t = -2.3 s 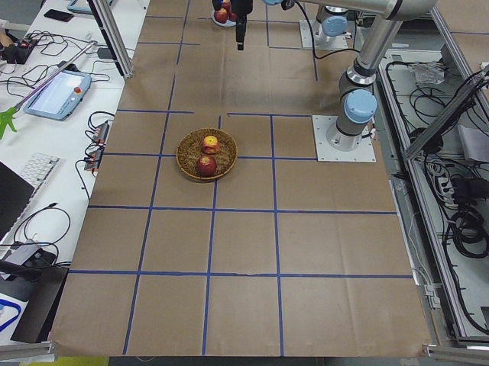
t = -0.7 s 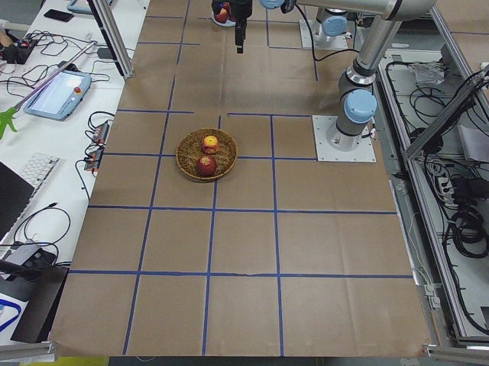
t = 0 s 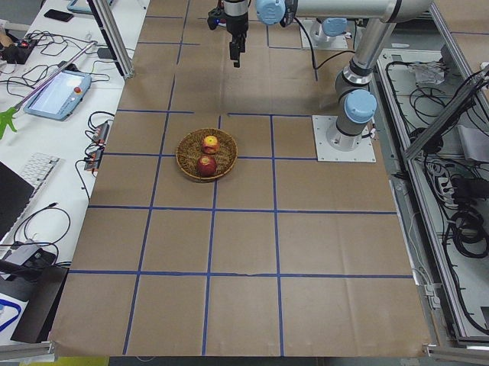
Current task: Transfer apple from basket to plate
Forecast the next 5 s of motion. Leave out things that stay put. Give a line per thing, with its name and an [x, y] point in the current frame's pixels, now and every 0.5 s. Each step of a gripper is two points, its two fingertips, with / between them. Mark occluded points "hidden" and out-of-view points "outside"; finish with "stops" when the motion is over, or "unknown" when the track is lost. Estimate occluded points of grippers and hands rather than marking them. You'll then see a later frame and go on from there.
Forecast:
yellow-red apple: [210, 144] [210, 144] [210, 144] [210, 144] [210, 144] [211, 134] [212, 122] [213, 111] [221, 76] [220, 61] [219, 61]
robot's left gripper: [237, 67]/[242, 53] [228, 92]/[233, 78] [214, 124]/[219, 109] [209, 145]/[215, 129] [211, 152]/[216, 136] [210, 152]/[215, 140] [207, 146]/[211, 137] [214, 118]/[216, 109] [224, 79]/[223, 71] [221, 64]/[220, 57] [220, 66]/[220, 59]

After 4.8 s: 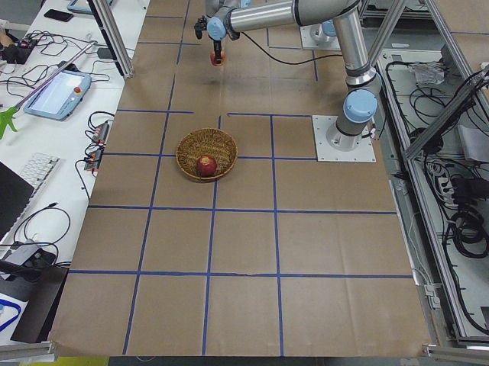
yellow-red apple: [218, 58] [222, 66] [222, 67] [222, 69] [222, 70] [222, 70] [222, 70] [222, 70] [222, 70] [221, 65] [219, 56]
robot's left gripper: [219, 64]/[219, 57] [223, 71]/[223, 65] [224, 75]/[224, 69] [221, 70]/[221, 60] [223, 60]/[224, 47] [240, 49]/[242, 35] [245, 47]/[249, 33] stops
robot's right gripper: outside outside outside outside outside outside [221, 29]/[223, 18] [221, 61]/[222, 50] [222, 75]/[223, 64] [221, 78]/[222, 67] [219, 73]/[220, 66]

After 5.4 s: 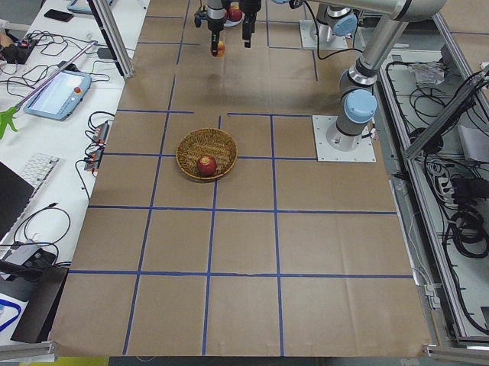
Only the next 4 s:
yellow-red apple: [218, 49] [221, 31] [224, 13] [226, 2] stops
robot's right gripper: [216, 55]/[217, 48] [218, 15]/[218, 9] outside [227, 3]/outside [227, 6]/[226, 1] [225, 7]/outside outside outside outside

